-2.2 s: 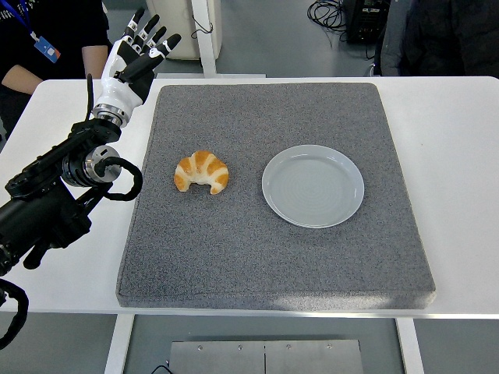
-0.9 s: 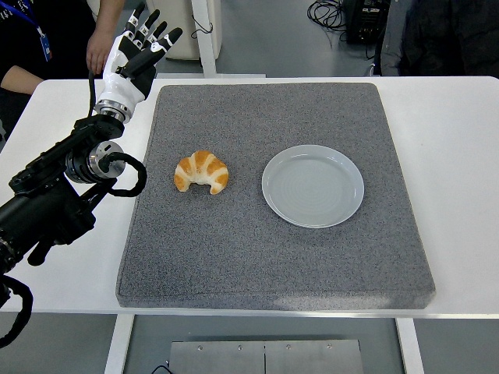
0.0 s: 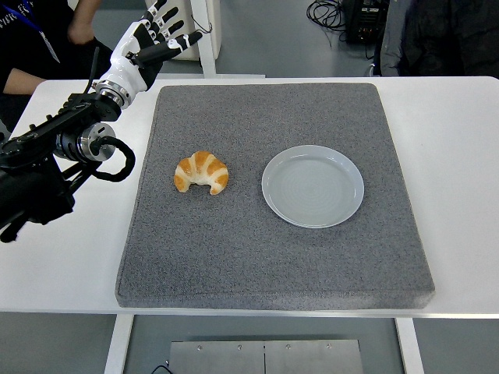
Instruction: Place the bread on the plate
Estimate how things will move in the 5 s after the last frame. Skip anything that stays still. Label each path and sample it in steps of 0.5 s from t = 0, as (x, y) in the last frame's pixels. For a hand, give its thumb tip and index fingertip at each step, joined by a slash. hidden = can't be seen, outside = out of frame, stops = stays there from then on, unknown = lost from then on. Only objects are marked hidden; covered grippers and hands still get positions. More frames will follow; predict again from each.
croissant bread: (202, 171) (202, 171) (202, 171) (202, 171) (202, 171) (202, 171) (202, 171) (202, 171) (203, 171) (203, 163) (197, 111)
five-fingered robot hand: (200, 34)/(165, 0) (209, 59)/(187, 0) (195, 107)/(205, 35) (189, 145)/(209, 77) (192, 182)/(217, 119) (193, 192)/(215, 130) (201, 192)/(224, 131) (207, 193)/(228, 136) (208, 187)/(226, 151) (207, 176)/(225, 153) (201, 126)/(219, 100)

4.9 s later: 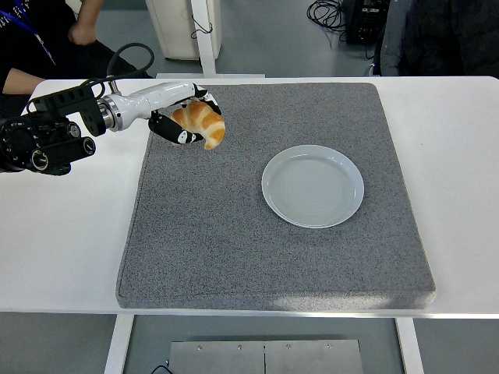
croissant bread: (198, 123) (191, 51) (220, 19) (289, 55) (293, 84) (294, 120) (299, 156) (298, 178) (295, 187) stops
five-fingered robot hand: (202, 138)/(220, 113) (197, 68)/(215, 39) (227, 36)/(247, 8) (290, 73)/(316, 46) (295, 99)/(319, 75) (295, 134)/(320, 113) (298, 169)/(325, 152) (296, 190)/(323, 174) (294, 199)/(320, 183) (294, 201)/(324, 181) (297, 204)/(332, 168)

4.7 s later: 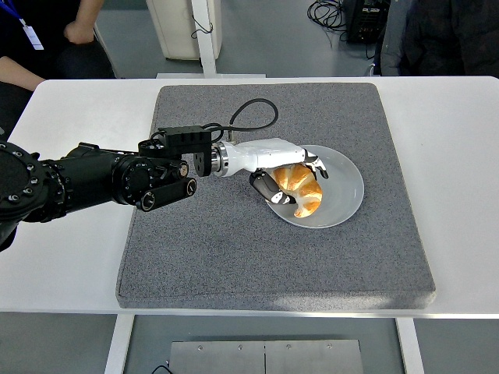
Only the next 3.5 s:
five-fingered robot hand: (295, 201)/(327, 177) (298, 205)/(336, 163) (302, 204)/(344, 149) (319, 167)/(354, 98) (337, 107)/(345, 26) (296, 48)/(280, 0) (229, 21)/(195, 0) (190, 34)/(151, 7)

